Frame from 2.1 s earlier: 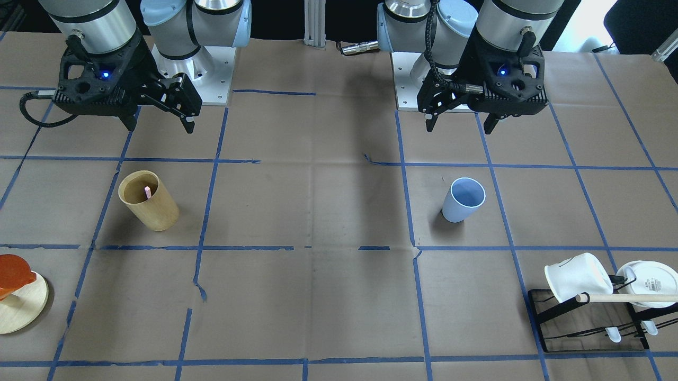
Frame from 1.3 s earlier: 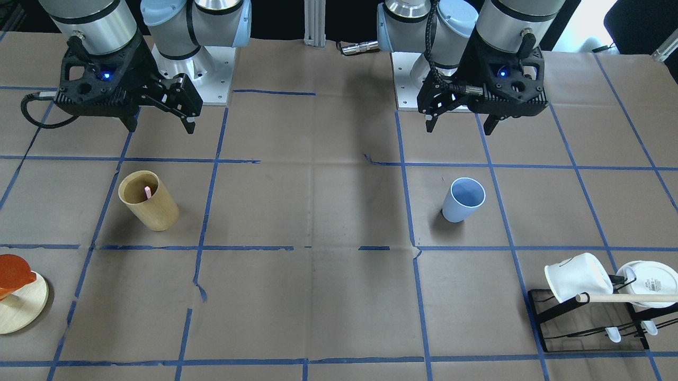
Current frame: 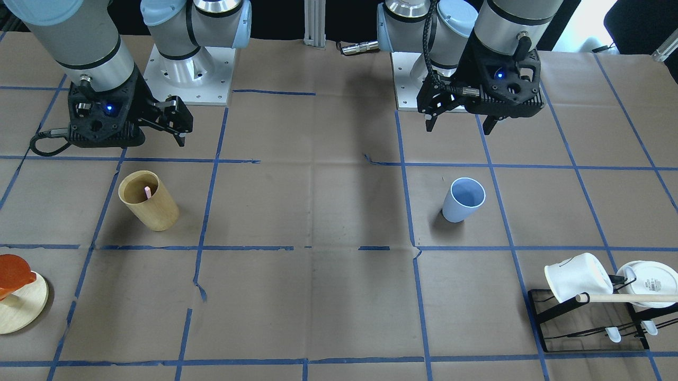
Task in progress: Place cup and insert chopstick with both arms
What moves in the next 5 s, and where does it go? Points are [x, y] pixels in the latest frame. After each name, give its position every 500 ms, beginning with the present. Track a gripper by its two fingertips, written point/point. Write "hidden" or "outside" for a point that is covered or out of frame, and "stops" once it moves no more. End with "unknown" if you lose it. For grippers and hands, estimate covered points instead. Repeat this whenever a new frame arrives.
light blue cup: [463, 199] [463, 199] [463, 199] [463, 199] [463, 199] [463, 199] [464, 199] [464, 199] [464, 200] [432, 210] [394, 220]
tan wooden cup: [149, 201] [149, 201] [149, 201] [149, 201] [149, 201] [149, 201] [154, 198] [159, 195] stops
robot's left gripper: [482, 131]/[430, 128] [510, 129]/[460, 129] [537, 137]/[493, 137] [525, 168]/[485, 168] [517, 176]/[480, 178] [508, 182]/[473, 184] [501, 189]/[469, 190] [489, 192]/[476, 192] [485, 194]/[483, 194] [460, 202]/[458, 202] [396, 210]/[394, 210]
robot's right gripper: [180, 142]/[128, 143] [176, 145]/[124, 145] [167, 165]/[116, 165] [167, 197]/[116, 199] [169, 205]/[119, 204] [169, 192]/[120, 189] [165, 194]/[127, 192] [152, 195]/[143, 195] [148, 197]/[144, 197] [137, 197]/[132, 197] [119, 185]/[113, 185]

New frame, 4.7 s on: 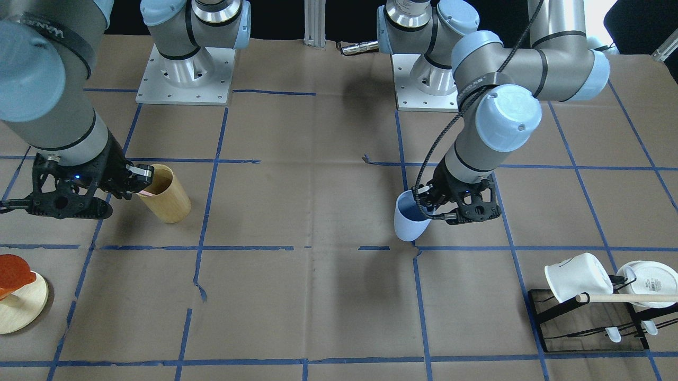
light blue cup: [412, 216] [379, 223] [345, 229] [314, 236] stops
pink chopstick: hidden hidden hidden [209, 179] [231, 185] [255, 200] [277, 216] [286, 228] [292, 222] [298, 214] [296, 217]
robot's left gripper: [433, 206]/[431, 206] [368, 215]/[366, 215] [335, 221]/[333, 221] [335, 223]/[326, 224] [359, 222]/[317, 225] [407, 193]/[357, 188] [453, 154]/[402, 150] [472, 134]/[423, 132] stops
robot's right gripper: [128, 193]/[123, 192] [121, 178]/[115, 178] [155, 165]/[149, 165] [181, 162]/[175, 163] [203, 168]/[197, 168] [227, 185]/[222, 186] [251, 203]/[246, 204] [261, 217]/[257, 218] [272, 208]/[267, 209] [276, 201]/[271, 202] [276, 199]/[271, 200]

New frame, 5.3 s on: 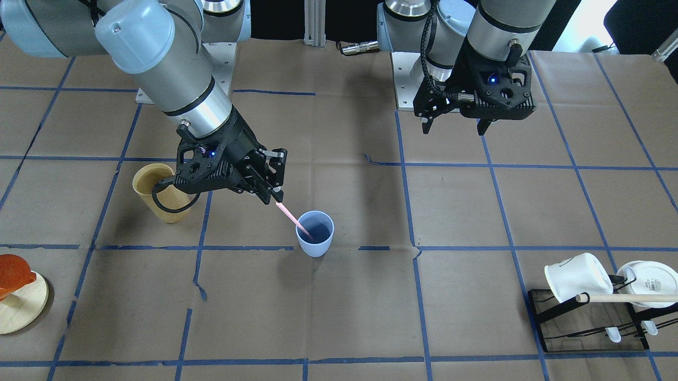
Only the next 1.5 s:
robot's right gripper: [278, 199]/[270, 200] [288, 194]/[252, 200] [251, 178]/[202, 183] [210, 136]/[158, 135]

